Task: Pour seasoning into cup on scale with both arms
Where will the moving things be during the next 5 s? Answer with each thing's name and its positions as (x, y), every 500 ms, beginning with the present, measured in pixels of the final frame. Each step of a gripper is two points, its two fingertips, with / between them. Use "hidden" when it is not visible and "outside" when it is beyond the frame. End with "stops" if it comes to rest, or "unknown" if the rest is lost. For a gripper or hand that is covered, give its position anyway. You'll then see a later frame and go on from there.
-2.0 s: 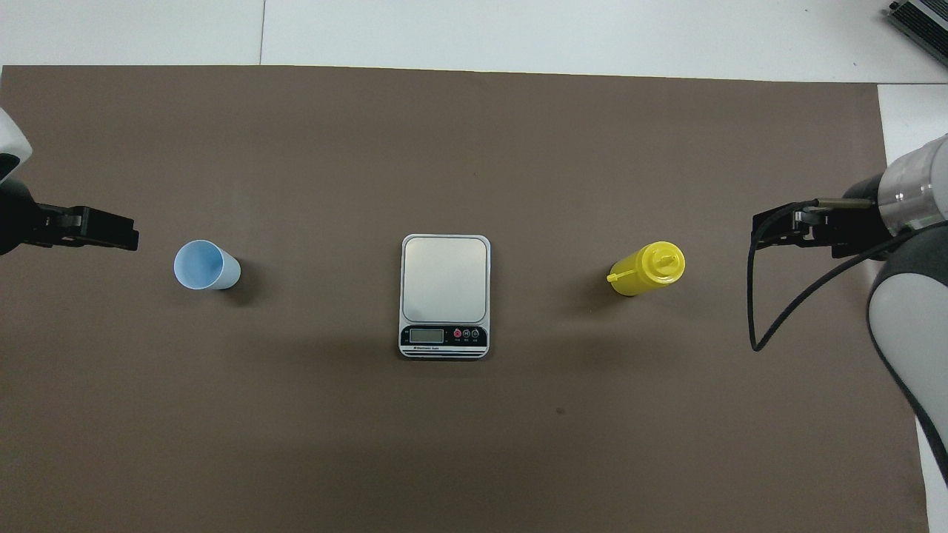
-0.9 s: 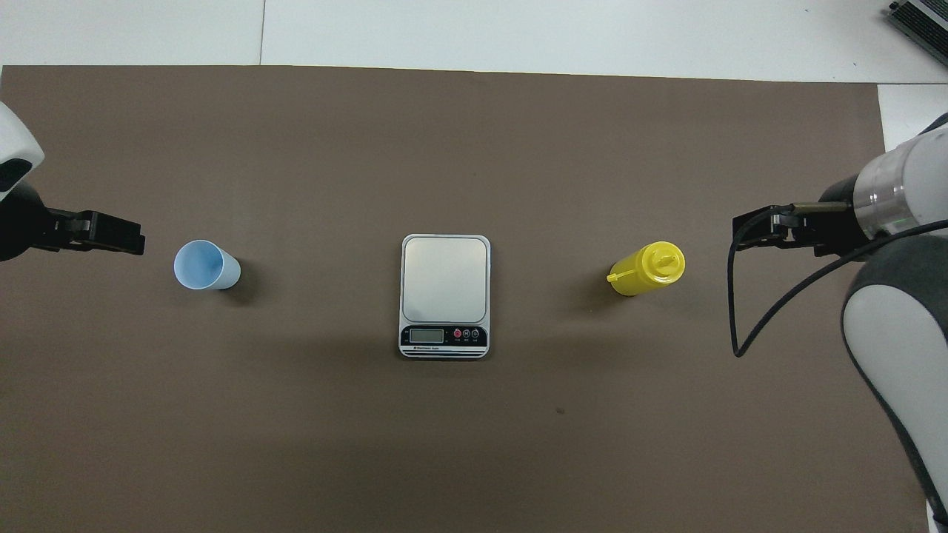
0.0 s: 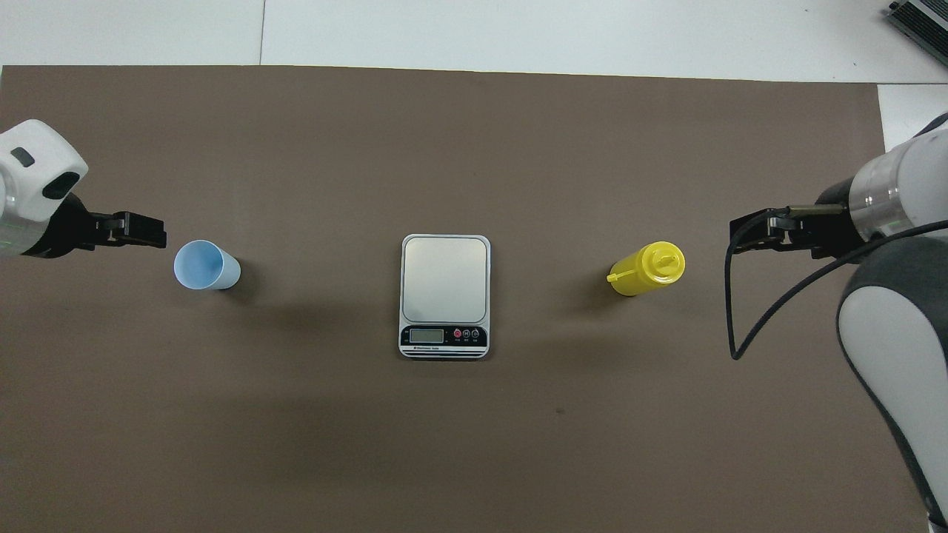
blue plastic cup: (207, 266) (207, 266) (207, 266) (207, 266) (208, 269) (198, 243) (280, 245) (381, 253) (438, 267) (442, 271) (445, 275)
robot's left gripper: (158, 237)/(92, 241) (179, 244)/(122, 254) (199, 266)/(145, 278) (206, 273)/(175, 282) (192, 274)/(190, 274) (165, 245)/(162, 246) (262, 250)/(259, 250) (374, 258)/(371, 259) (419, 270)/(416, 270) (426, 275)/(423, 275) (425, 278)/(423, 279)

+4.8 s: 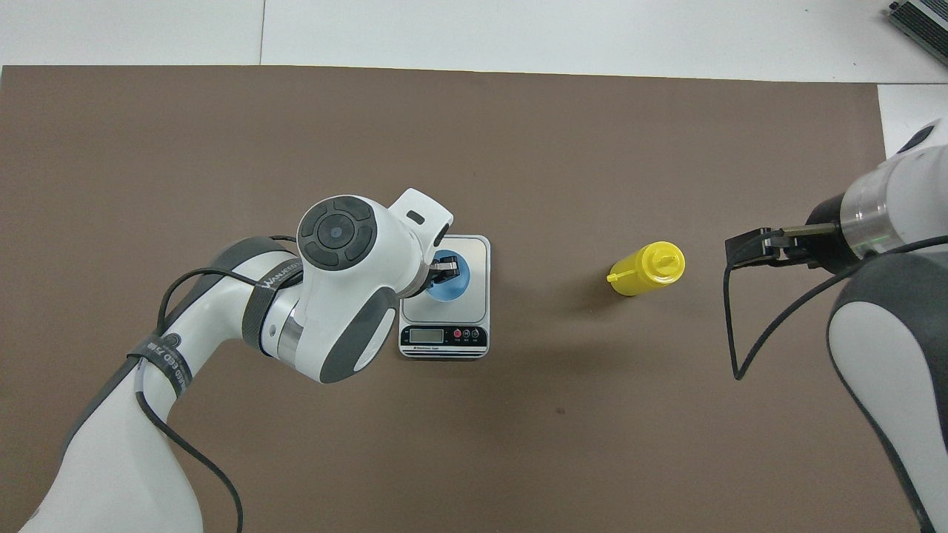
robot's left gripper: (426, 278)/(424, 278) (436, 276)/(408, 281) (387, 239)/(328, 251) (287, 229)/(221, 236) (186, 238)/(111, 241) (126, 232)/(47, 235) (124, 238)/(45, 240) (109, 236)/(26, 237) (111, 238)/(28, 238) (118, 238)/(38, 240) (119, 241)/(39, 239)
robot's right gripper: (808, 258)/(734, 259) (808, 258)/(734, 260) (809, 258)/(734, 259) (813, 251)/(738, 261) (805, 234)/(741, 260) (803, 224)/(765, 264) (756, 240)/(737, 287) (714, 248)/(697, 294) (672, 257)/(653, 301) (645, 255)/(625, 298) (626, 256)/(611, 286)

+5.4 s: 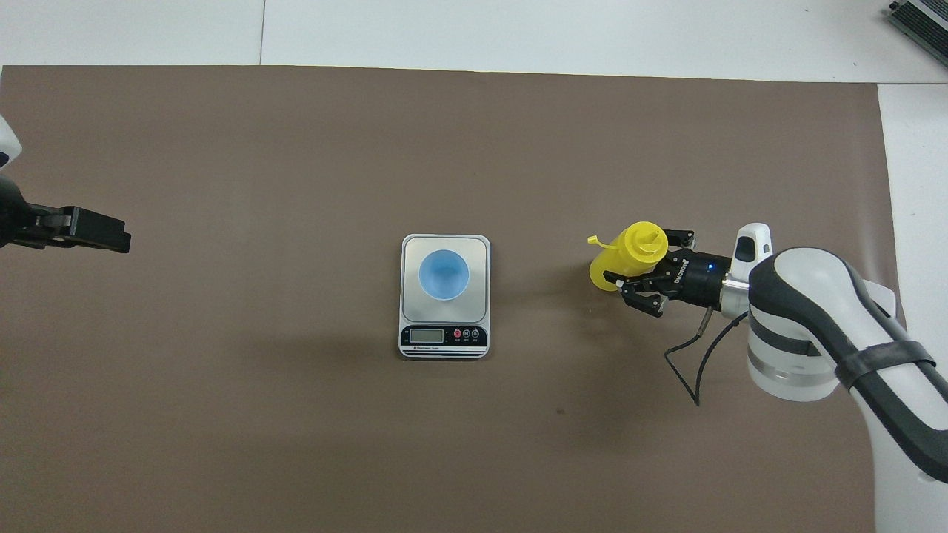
yellow squeeze bottle: (628, 256) (589, 247) (580, 233) (572, 228) (573, 223) (581, 212) (568, 216) (549, 227) (544, 230) (537, 234) (534, 237)
robot's right gripper: (620, 245)/(605, 274) (585, 241)/(566, 270) (589, 233)/(567, 260) (591, 221)/(569, 251) (587, 213)/(566, 246) (604, 191)/(585, 225) (588, 192)/(579, 227) (558, 204)/(561, 236) (549, 207)/(558, 238) (544, 209)/(555, 238) (542, 211)/(553, 239)

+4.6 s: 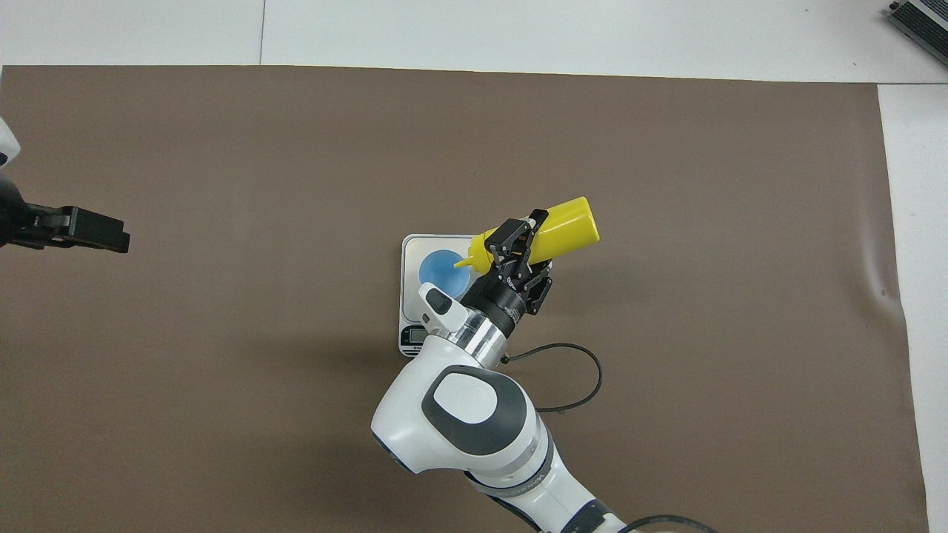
yellow squeeze bottle: (533, 237) (535, 237) (547, 242) (573, 240) (595, 239) (606, 242) (638, 230) (655, 231) (645, 239) (637, 242) (635, 247)
robot's right gripper: (541, 211)/(552, 239) (542, 211)/(553, 239) (557, 217)/(561, 246) (598, 205)/(589, 237) (615, 224)/(594, 257) (625, 231)/(604, 265) (655, 219)/(641, 254) (656, 222)/(645, 255) (640, 228)/(626, 259) (638, 219)/(615, 263) (648, 216)/(623, 263)

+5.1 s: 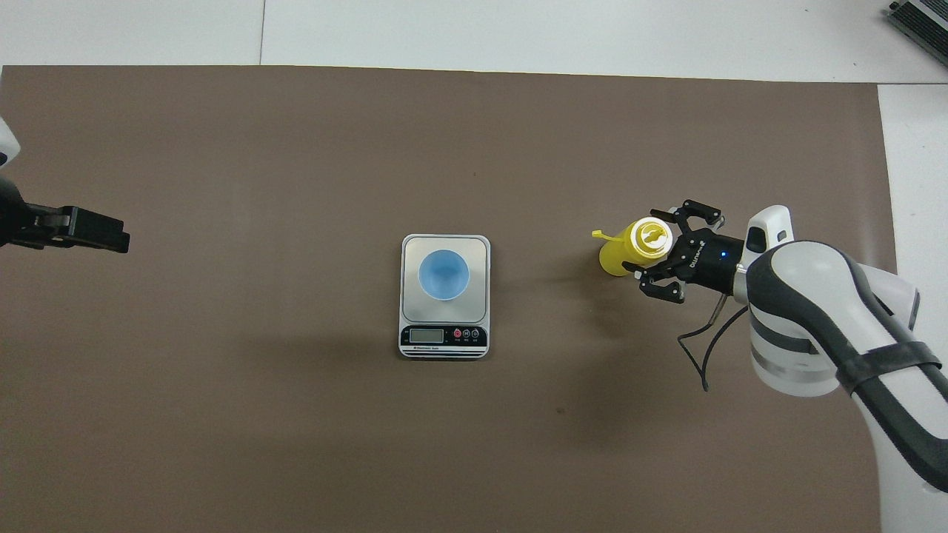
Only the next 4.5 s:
robot's right gripper: (651, 215)/(626, 263) (690, 219)/(668, 269) (734, 209)/(711, 262) (716, 186)/(685, 240) (715, 195)/(662, 240) (746, 211)/(670, 228) (801, 225)/(719, 233) (811, 230)/(733, 232) (813, 235)/(737, 233) (807, 240)/(732, 236)

